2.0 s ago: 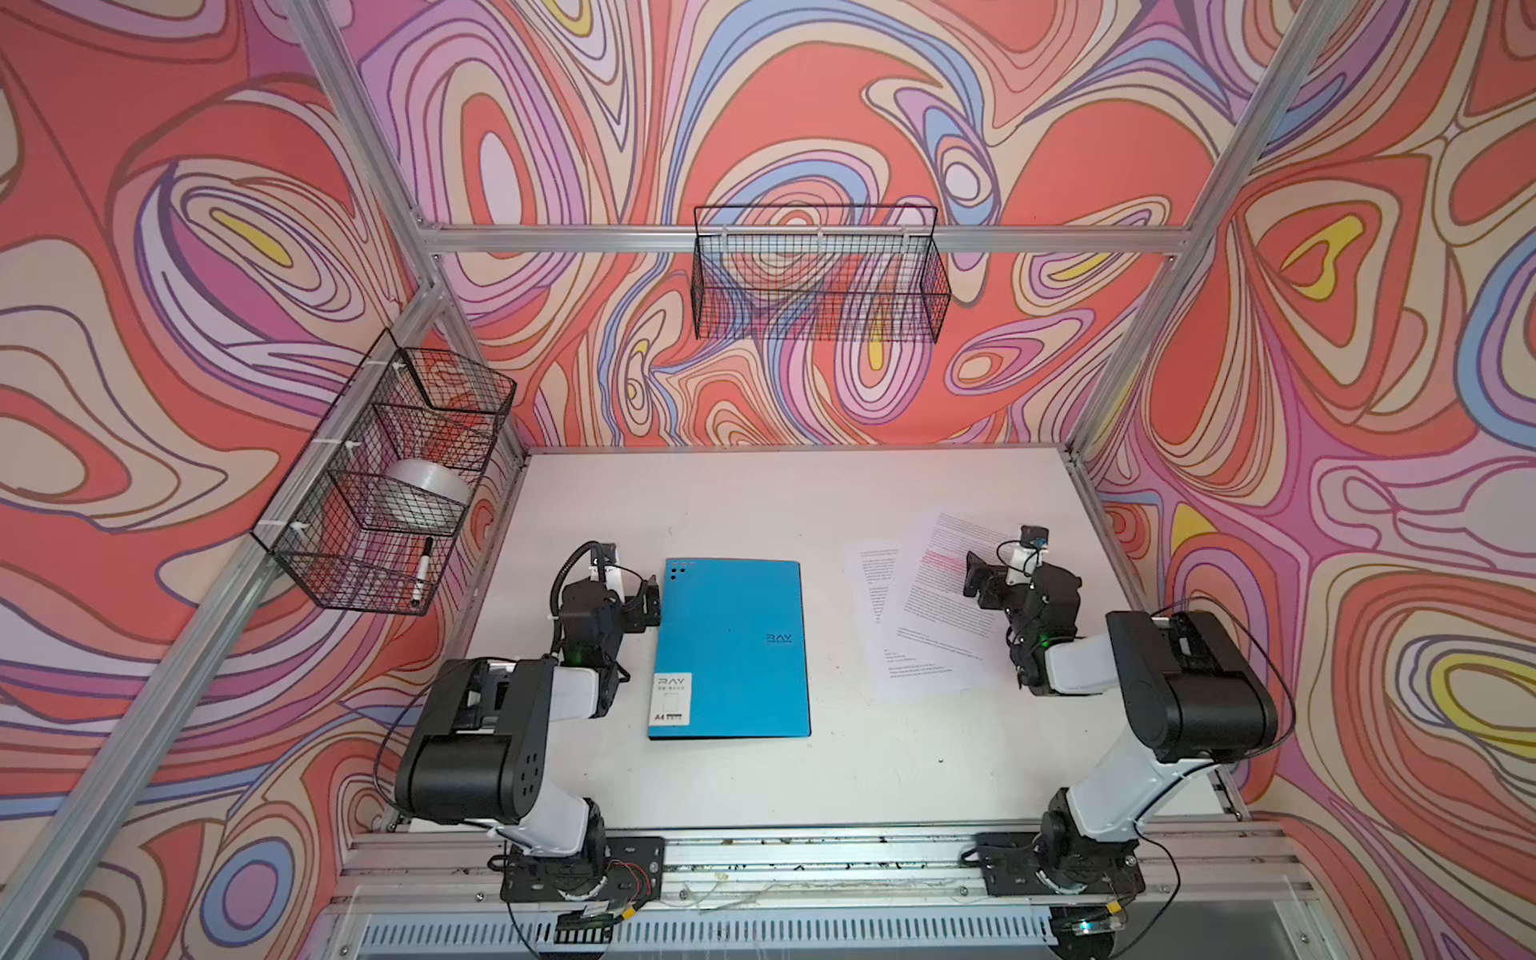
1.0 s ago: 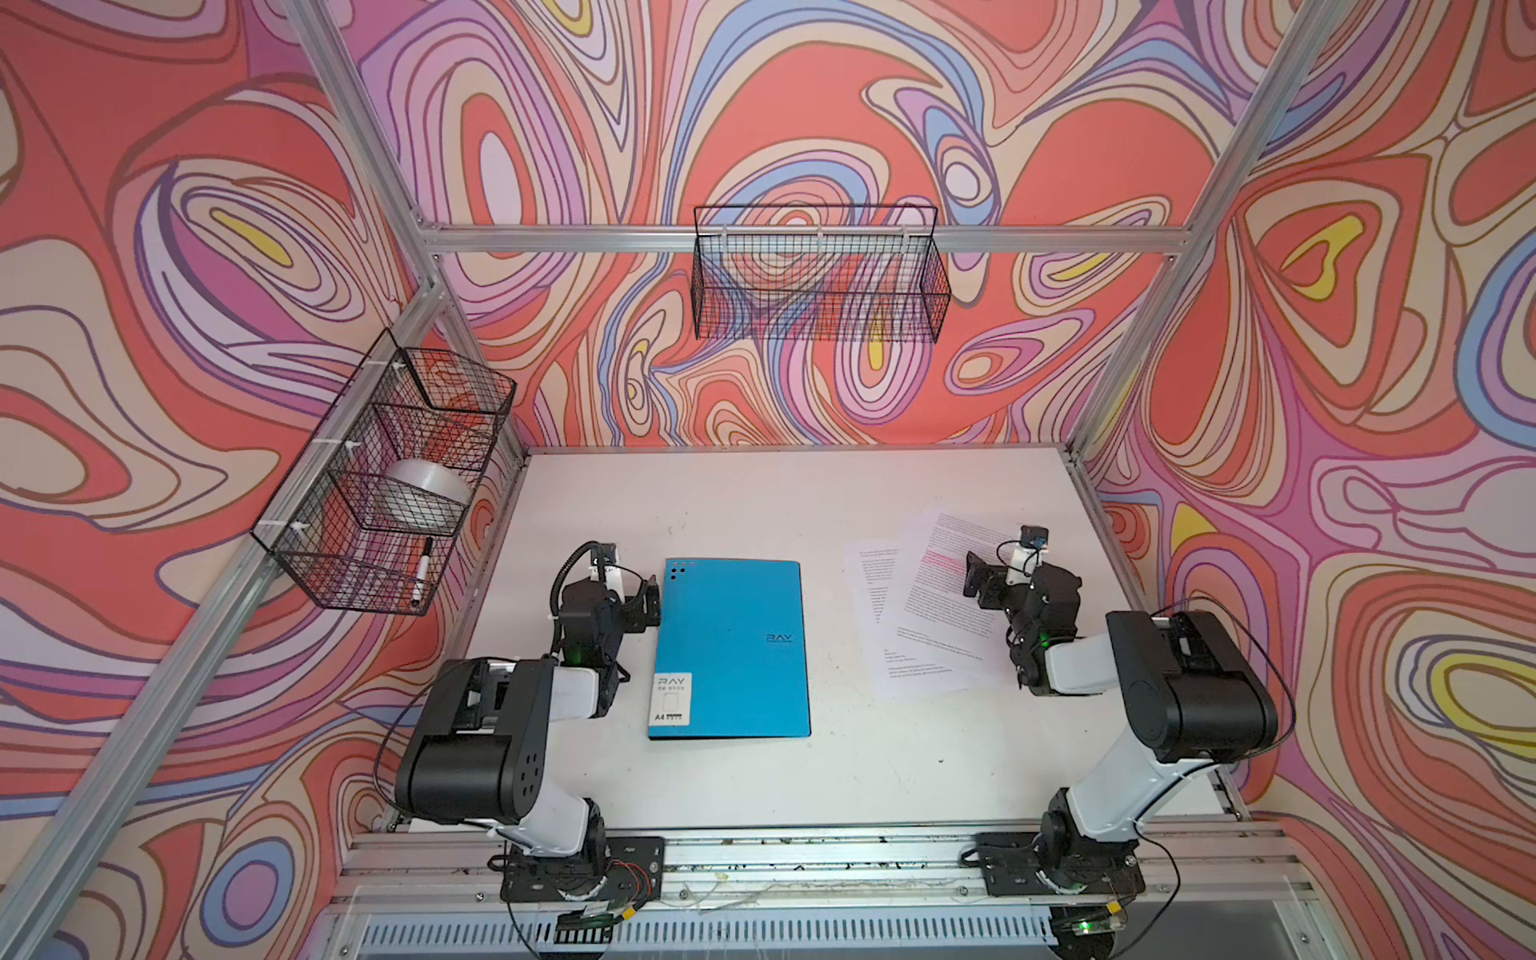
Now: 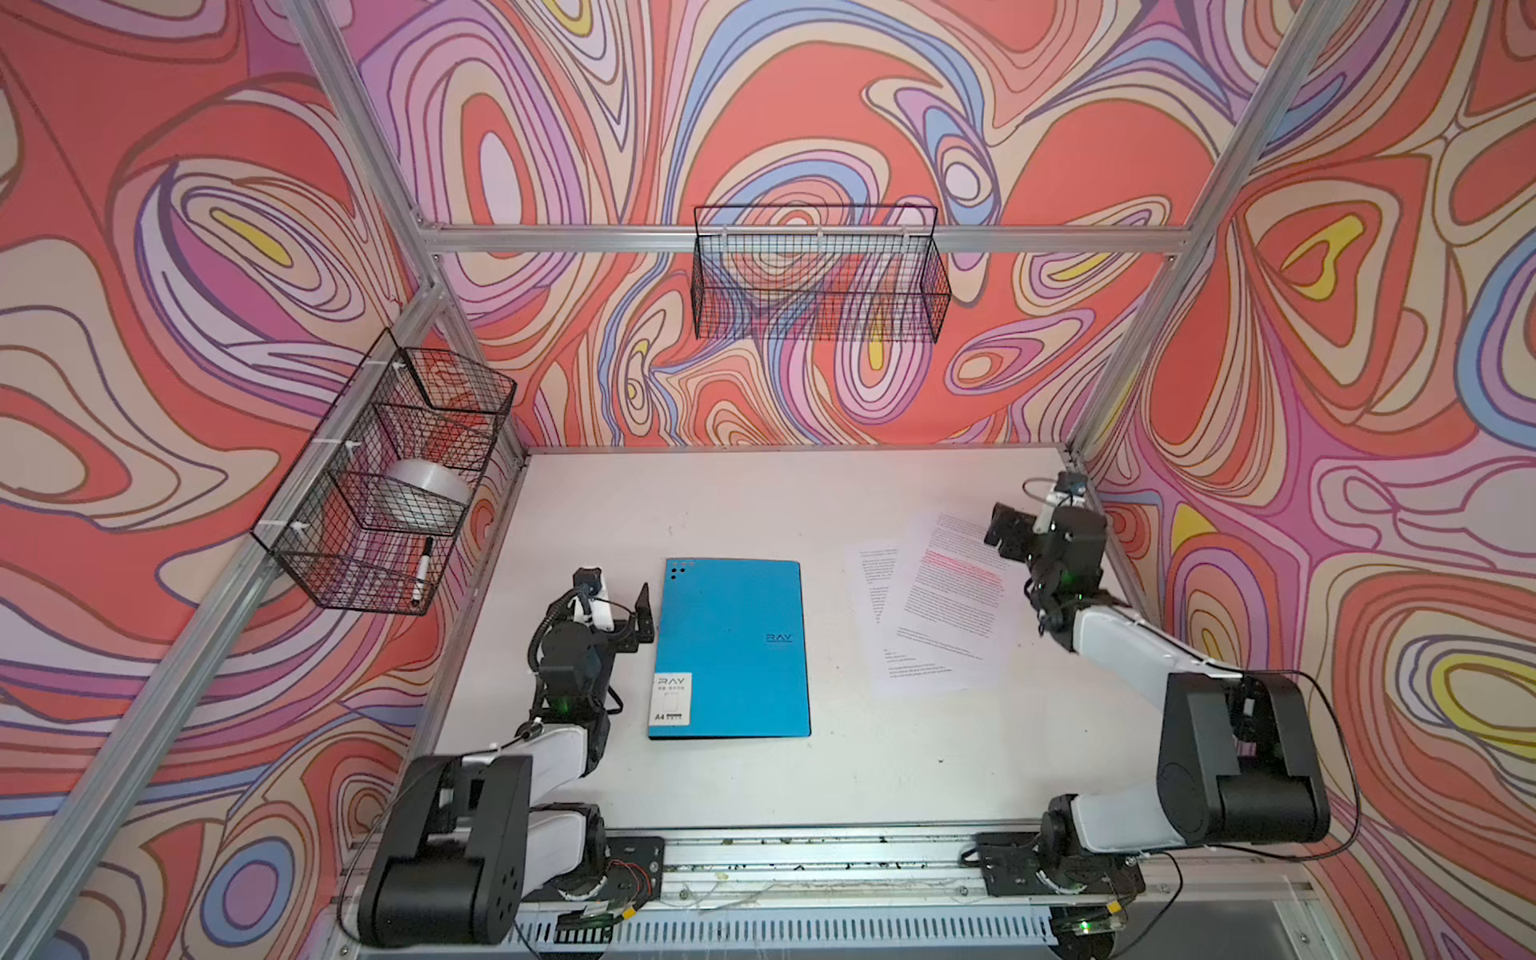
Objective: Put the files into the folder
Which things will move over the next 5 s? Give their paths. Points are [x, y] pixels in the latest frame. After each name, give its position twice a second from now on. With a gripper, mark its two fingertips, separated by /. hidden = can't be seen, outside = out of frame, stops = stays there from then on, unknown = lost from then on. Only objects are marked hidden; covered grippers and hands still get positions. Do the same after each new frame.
blue folder with black interior: [730, 646] [730, 646] [730, 646] [731, 646] [732, 646] [780, 629] stops
robot's left gripper: [583, 587]/[644, 589] [608, 518]/[668, 528] [627, 626]/[685, 621] [637, 663]/[693, 652] [661, 684]/[713, 665] [697, 659]/[748, 645] [677, 608]/[733, 602] [683, 597]/[737, 590] stops
robot's right gripper: [995, 507]/[1050, 521] [892, 547]/[934, 567] [787, 702]/[838, 702] [754, 712]/[803, 717] [743, 721]/[788, 732] [736, 724]/[776, 742] [740, 713]/[769, 735] [746, 707]/[765, 729] [756, 697]/[766, 720] [764, 686]/[775, 709] [770, 668]/[783, 689]

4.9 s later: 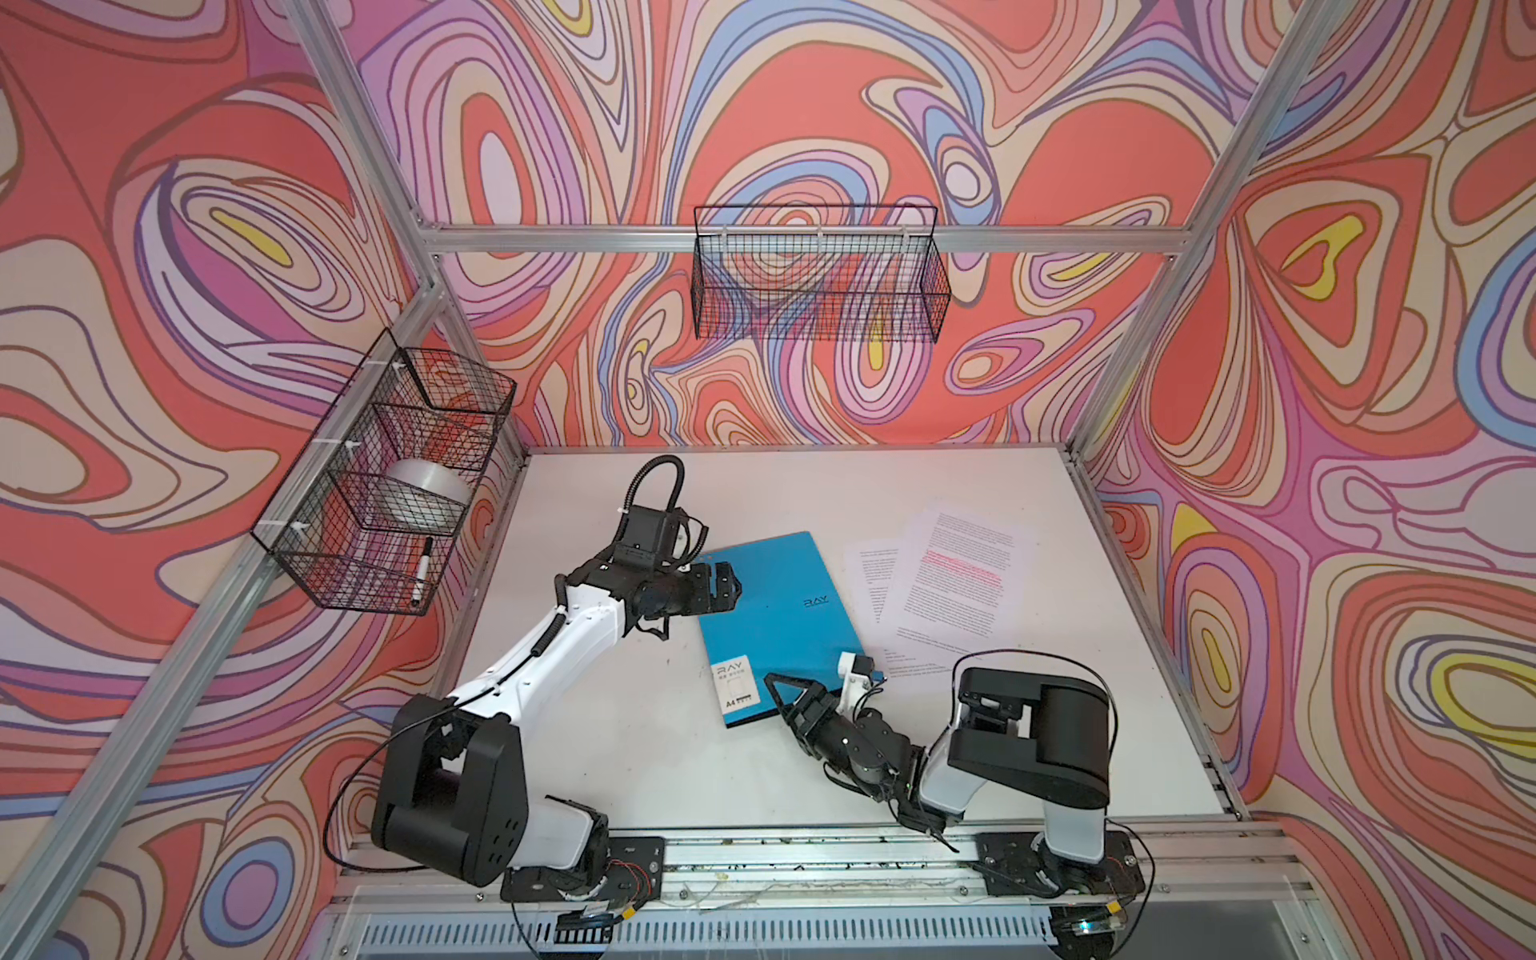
blue folder with black interior: [780, 624] [771, 609] [763, 594] [754, 588] [734, 587] [720, 592] [709, 596] [702, 599] stops
robot's left gripper: [683, 597]/[738, 589] [682, 595]/[736, 587] [670, 616]/[720, 597] [655, 626]/[704, 600] [653, 586]/[700, 562] [660, 541]/[707, 520] [659, 542]/[708, 523] [659, 536]/[710, 522] [644, 528]/[700, 519] [643, 545]/[701, 543] [647, 544]/[695, 545]
robot's right gripper: [768, 677]/[780, 698] [732, 644]/[759, 660] [708, 650]/[751, 655] [711, 647]/[754, 650] [671, 630]/[717, 623] [649, 638]/[699, 623] [631, 632]/[678, 616] [621, 623]/[664, 609] [619, 617]/[659, 605] [630, 576]/[662, 571] [627, 575]/[656, 571]

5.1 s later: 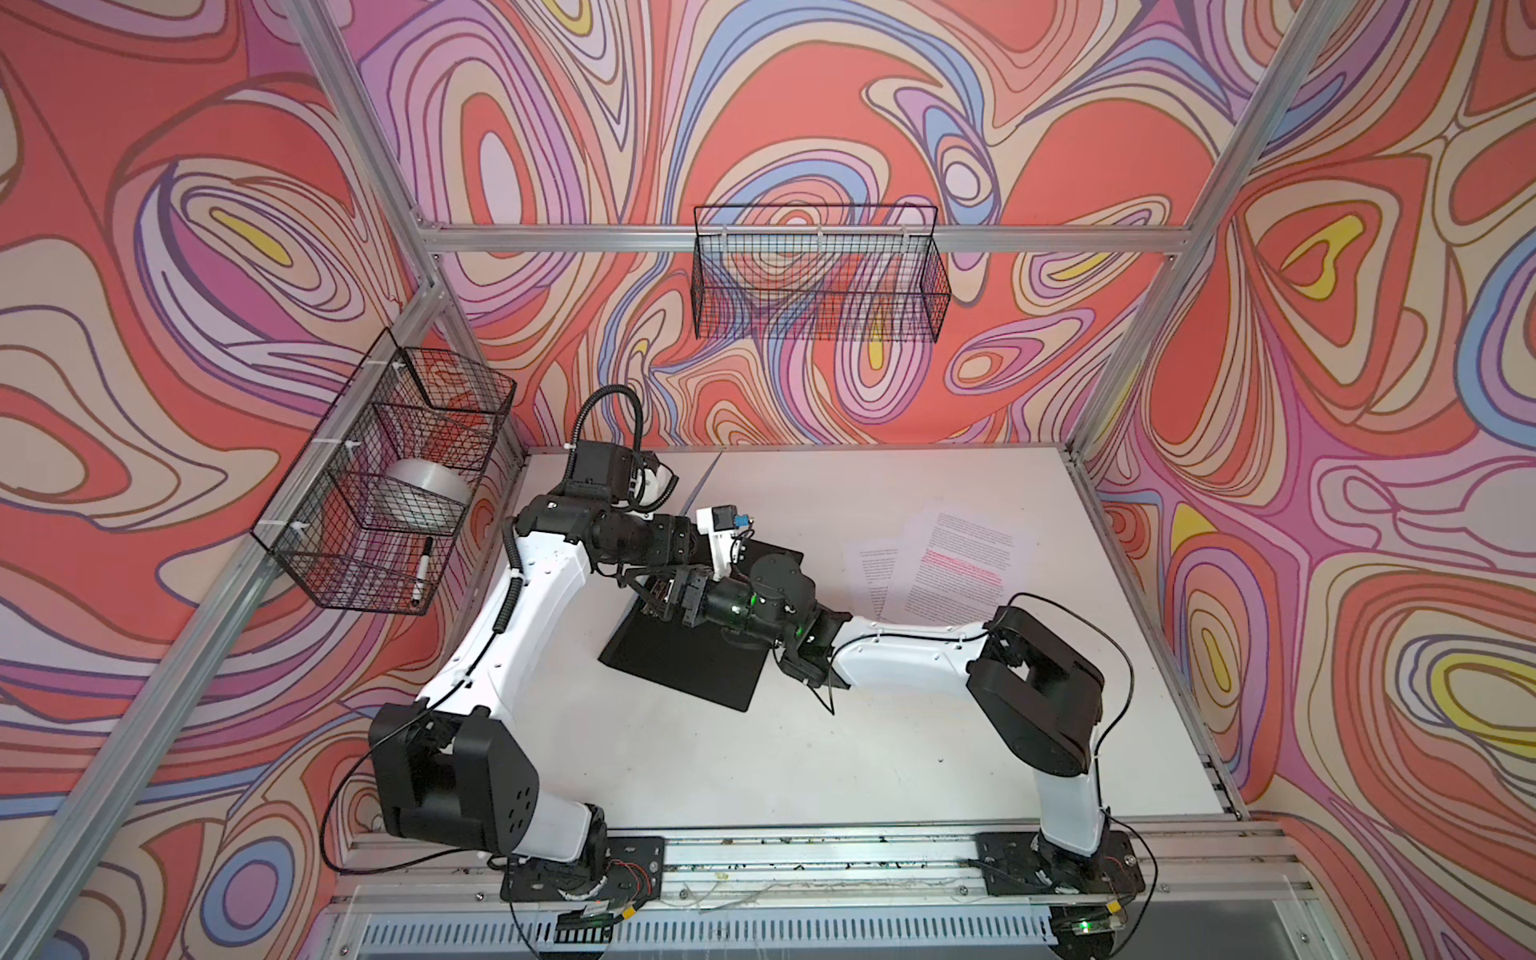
blue folder with black interior: [691, 602] [694, 598] [697, 594] [706, 588] [725, 591] stops
robot's left gripper: [645, 544]/[694, 546] [648, 541]/[666, 543] [642, 532]/[643, 532] [651, 517]/[652, 517] [643, 541]/[644, 540] [633, 555]/[634, 555] stops
robot's right gripper: [626, 574]/[654, 570] [626, 575]/[653, 570] [645, 593]/[676, 591] [709, 601]/[751, 604] [751, 615]/[798, 619] [746, 620]/[782, 624] [746, 625]/[770, 629] [742, 616]/[757, 619] [744, 617]/[753, 619] [741, 613]/[748, 616] [739, 613]/[739, 613]

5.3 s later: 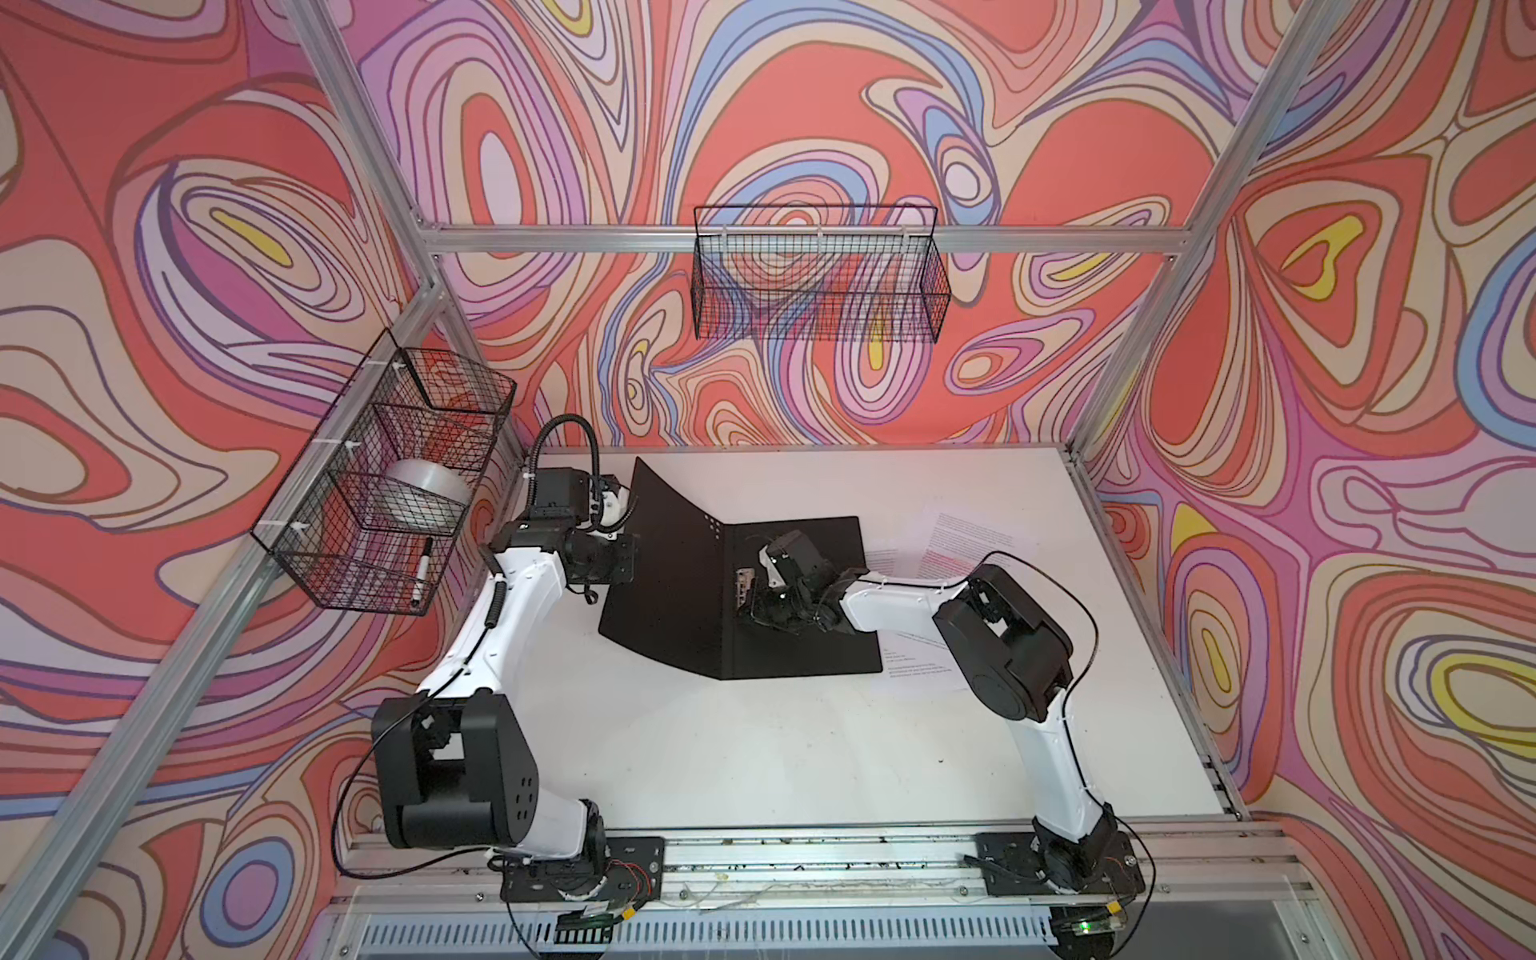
robot's left gripper: [629, 564]/[631, 564] [629, 564]/[630, 564] [628, 564]/[629, 564] [628, 562]/[629, 562] [626, 563]/[627, 563] [625, 562]/[627, 562] [623, 562]/[624, 562] [622, 562]/[624, 562] [618, 572]/[619, 572] [609, 585]/[611, 585] [578, 607]/[603, 608]
robot's right gripper: [738, 614]/[738, 614] [736, 614]/[740, 615] [736, 615]/[736, 616] [736, 618]/[736, 618] [737, 618]/[737, 618] [737, 617]/[737, 617] [732, 604]/[732, 604] [723, 583]/[734, 587] [727, 578]/[742, 584] [747, 597]/[763, 602] [745, 601]/[760, 606]

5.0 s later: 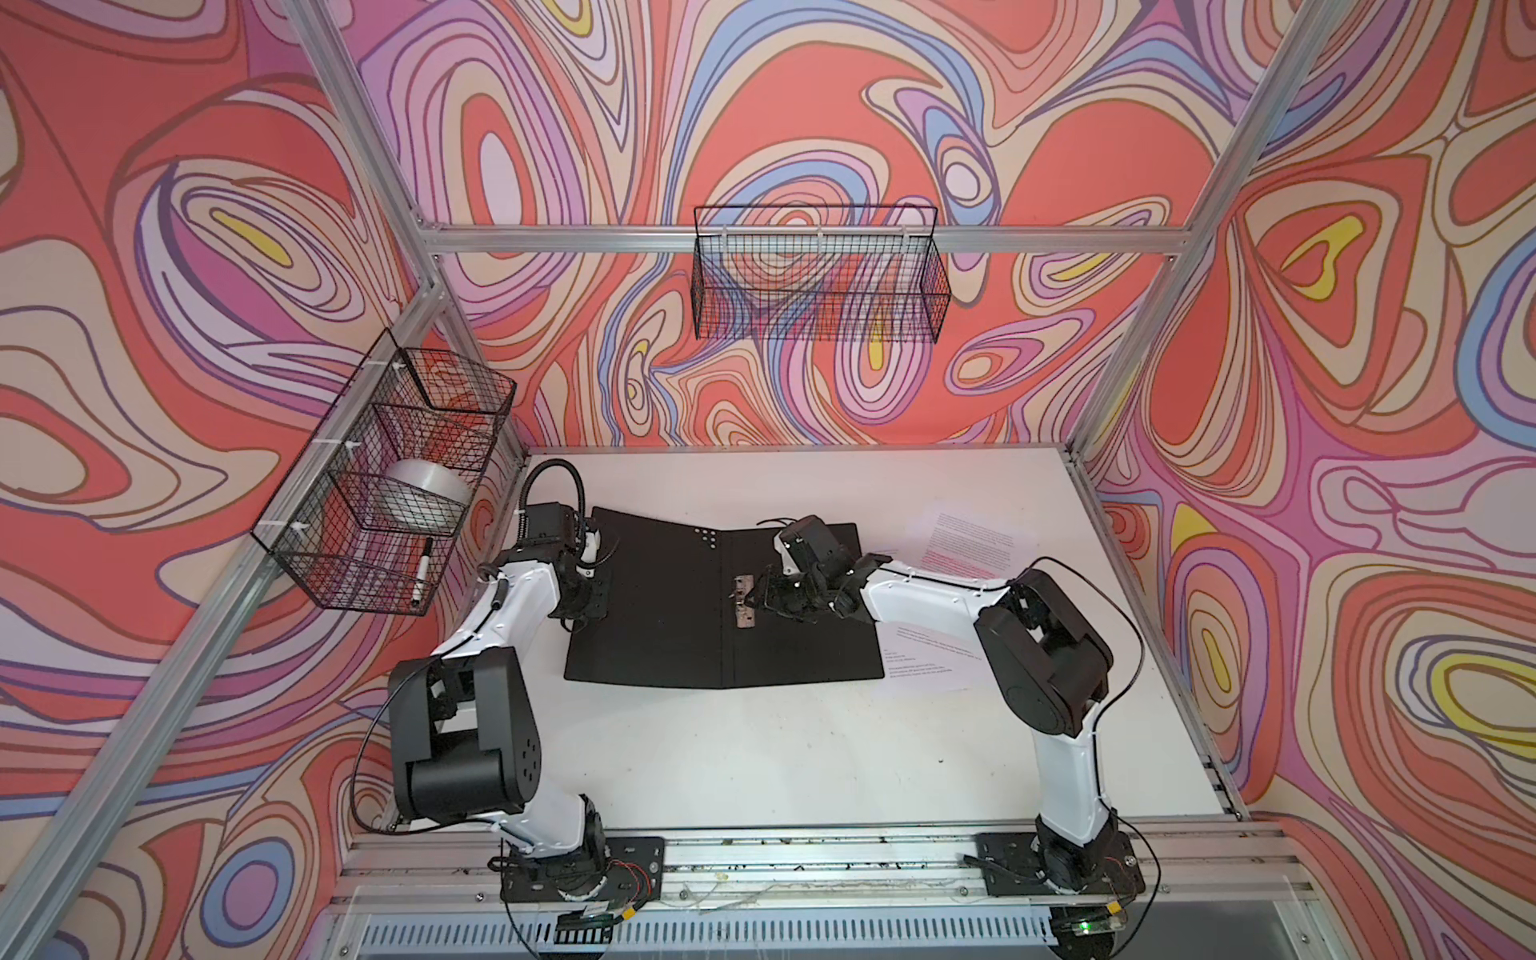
robot's left gripper: [580, 603]/[603, 604] [563, 614]/[602, 618] [584, 591]/[619, 595] [597, 598]/[631, 601] [601, 605]/[634, 608] [599, 604]/[633, 610] [610, 618]/[642, 623] [613, 621]/[645, 626] [612, 615]/[644, 620] [640, 597]/[672, 608] [676, 610]/[707, 623]
robot's right gripper: [745, 600]/[760, 605] [744, 605]/[757, 609] [730, 605]/[739, 608] [715, 588]/[725, 590] [709, 556]/[722, 559] [715, 546]/[729, 549] [724, 547]/[736, 550] [719, 560]/[731, 562] [727, 531]/[744, 536] [884, 558]/[928, 576] [973, 624]/[1021, 658]

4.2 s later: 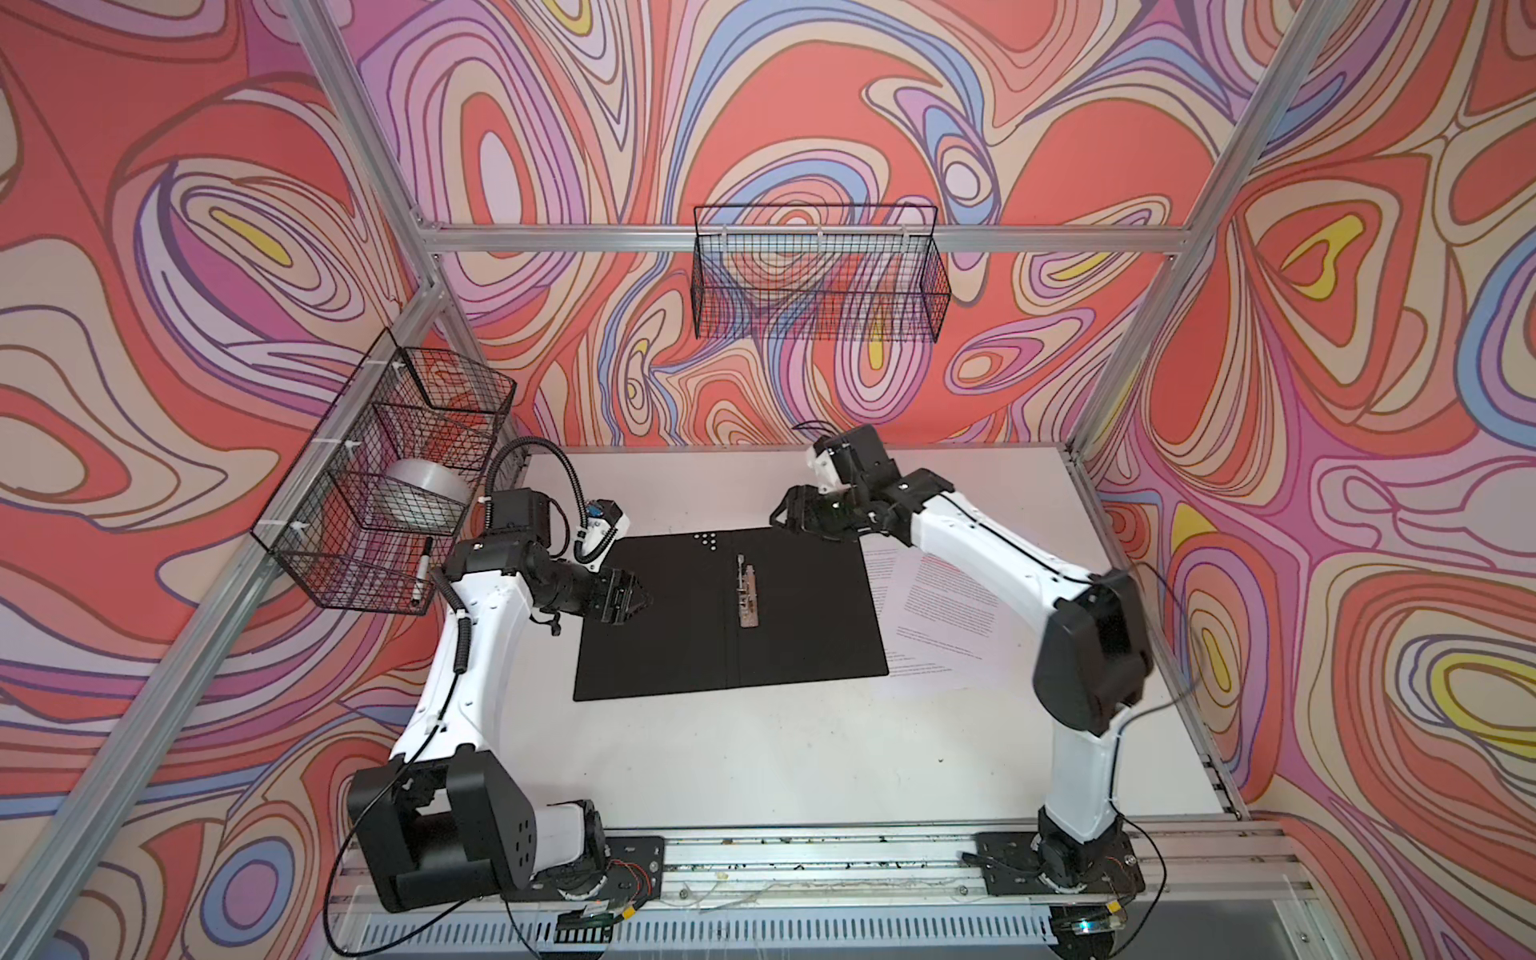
robot's left gripper: [616, 594]/[650, 601] [658, 606]/[689, 618] [674, 614]/[707, 626] [669, 627]/[702, 640] [670, 627]/[702, 640] [670, 628]/[702, 641] [670, 628]/[702, 641] [669, 627]/[701, 640] [726, 607]/[764, 630] [675, 605]/[720, 629] [642, 603]/[690, 624]
robot's right gripper: [771, 520]/[801, 527] [943, 604]/[992, 632] [978, 632]/[1025, 666] [968, 629]/[1015, 660] [968, 635]/[1008, 657] [983, 643]/[1002, 653] [993, 647]/[993, 647] [996, 632]/[996, 632] [968, 622]/[985, 632] [883, 647]/[902, 653] [861, 650]/[882, 655]

